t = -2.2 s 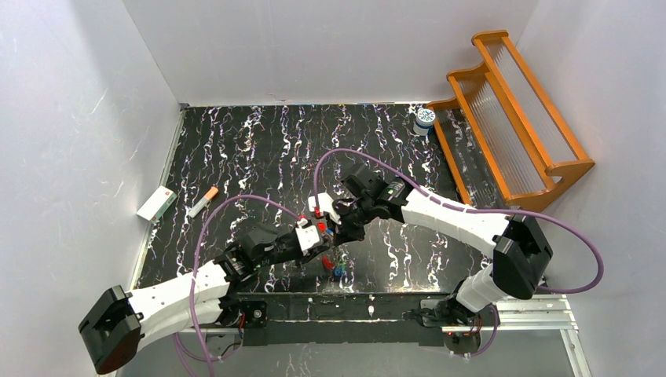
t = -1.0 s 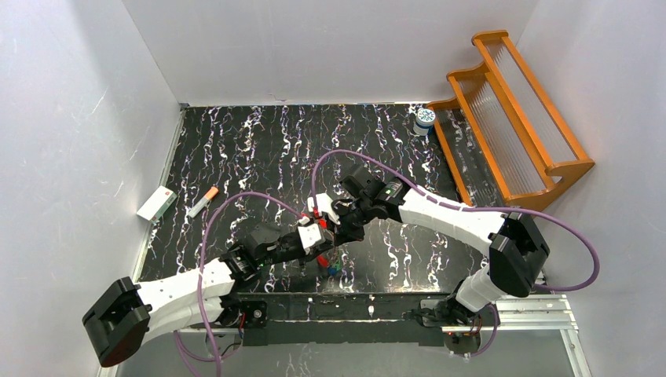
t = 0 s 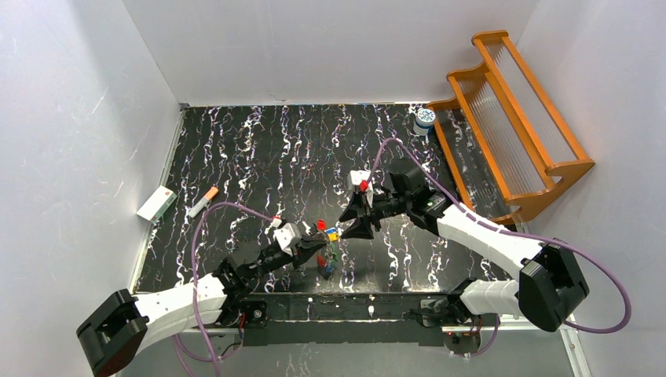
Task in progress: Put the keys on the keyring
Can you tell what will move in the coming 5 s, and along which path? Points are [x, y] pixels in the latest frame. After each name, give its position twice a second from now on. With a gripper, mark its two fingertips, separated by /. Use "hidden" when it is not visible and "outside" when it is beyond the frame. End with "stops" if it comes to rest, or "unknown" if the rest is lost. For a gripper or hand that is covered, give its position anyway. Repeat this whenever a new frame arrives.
robot's right gripper: [340, 236]/[339, 220] [334, 236]/[331, 224] [334, 241]/[331, 232] [330, 238]/[330, 238] [333, 239]/[333, 239] [329, 239]/[329, 239] [332, 243]/[332, 243] [332, 243]/[332, 243] [333, 246]/[332, 242] [335, 239]/[335, 228] [333, 241]/[331, 231]

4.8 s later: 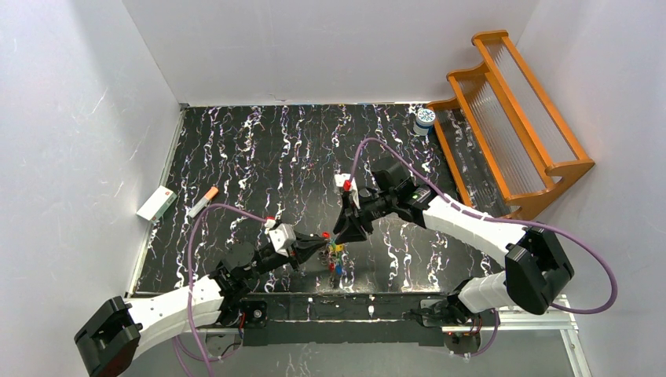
robot's left gripper: [327, 241]/[327, 241] [327, 240]/[327, 240] [327, 239]/[327, 239] [326, 241]/[326, 241] [326, 239]/[326, 239] [326, 239]/[326, 239] [326, 239]/[326, 239] [326, 239]/[326, 239] [325, 236]/[327, 241] [325, 227]/[331, 237] [327, 240]/[330, 246]
robot's right gripper: [335, 242]/[333, 232] [331, 239]/[330, 234] [332, 239]/[332, 239] [333, 242]/[333, 241] [333, 237]/[331, 224] [328, 237]/[327, 233] [329, 242]/[327, 232] [328, 241]/[327, 237] [329, 240]/[329, 240] [334, 237]/[334, 237] [336, 247]/[336, 247]

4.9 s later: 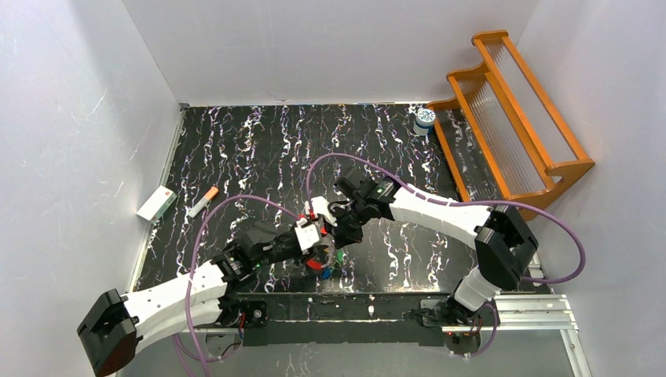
robot's left gripper: [327, 238]/[329, 245] [332, 245]/[333, 249] [334, 246]/[334, 246] [330, 244]/[330, 244] [327, 239]/[327, 239] [328, 238]/[328, 238] [328, 238]/[328, 238] [327, 238]/[327, 238] [327, 224]/[333, 234] [325, 235]/[327, 242] [333, 239]/[334, 241]
robot's right gripper: [336, 247]/[336, 247] [335, 247]/[335, 247] [335, 247]/[335, 247] [338, 246]/[337, 234] [336, 238]/[335, 226] [329, 237]/[327, 230] [329, 239]/[327, 231] [329, 238]/[329, 238] [333, 234]/[333, 234] [333, 239]/[333, 239] [333, 241]/[333, 241]

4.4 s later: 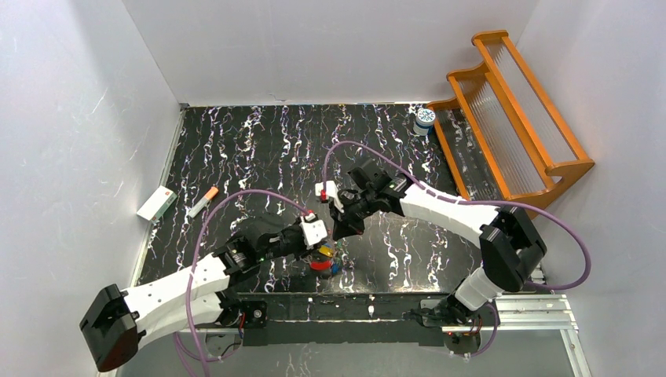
robot's right gripper: [333, 238]/[333, 238] [333, 241]/[333, 241] [333, 243]/[333, 238] [336, 234]/[336, 224] [333, 234]/[332, 226] [333, 233]/[333, 233] [334, 237]/[334, 237] [336, 240]/[335, 231] [332, 235]/[330, 226] [328, 236]/[328, 234] [332, 234]/[332, 234]

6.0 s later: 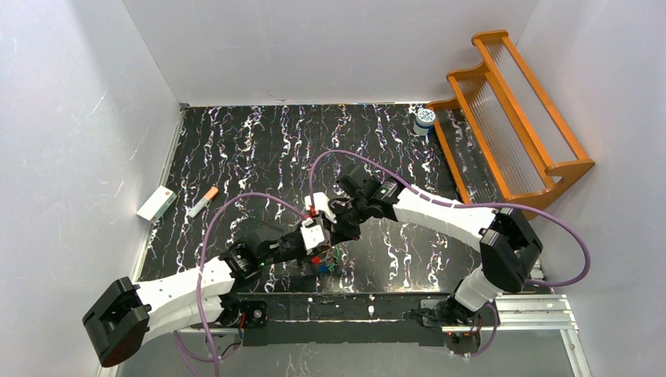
robot's left gripper: [330, 244]/[331, 247] [332, 245]/[332, 245] [331, 243]/[331, 243] [331, 238]/[331, 238] [331, 237]/[331, 237] [330, 238]/[330, 238] [330, 237]/[330, 237] [330, 237]/[330, 237] [324, 229]/[331, 240] [324, 234]/[328, 241] [329, 243]/[330, 245]
robot's right gripper: [331, 243]/[331, 243] [331, 245]/[331, 245] [341, 239]/[340, 227] [338, 237]/[336, 228] [336, 236]/[336, 236] [338, 238]/[338, 236] [337, 238]/[334, 227] [331, 236]/[331, 236] [335, 235]/[335, 235] [329, 244]/[329, 244] [333, 246]/[333, 246]

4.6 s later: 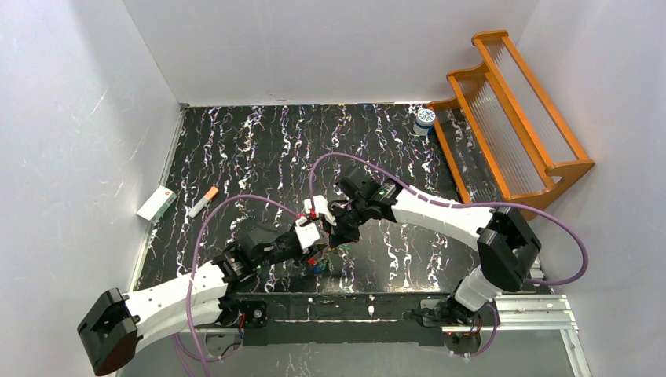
keyring with coloured keys: [322, 259] [323, 260] [323, 260] [324, 255] [333, 253] [332, 252] [331, 251] [331, 252] [331, 252] [330, 249] [324, 232]
robot's left gripper: [325, 238]/[327, 244] [330, 243]/[331, 245] [333, 244]/[333, 244] [328, 245]/[328, 245] [327, 235]/[327, 235] [328, 233]/[328, 233] [328, 233]/[328, 233] [328, 234]/[328, 234] [328, 234]/[328, 234] [327, 233]/[327, 233] [322, 221]/[322, 221]
robot's right gripper: [330, 246]/[330, 246] [333, 246]/[333, 246] [333, 246]/[333, 245] [335, 233]/[335, 219] [332, 229]/[331, 218] [332, 232]/[331, 227] [333, 232]/[333, 232] [333, 235]/[333, 235] [333, 235]/[333, 235] [338, 236]/[338, 215] [337, 229]/[341, 201]

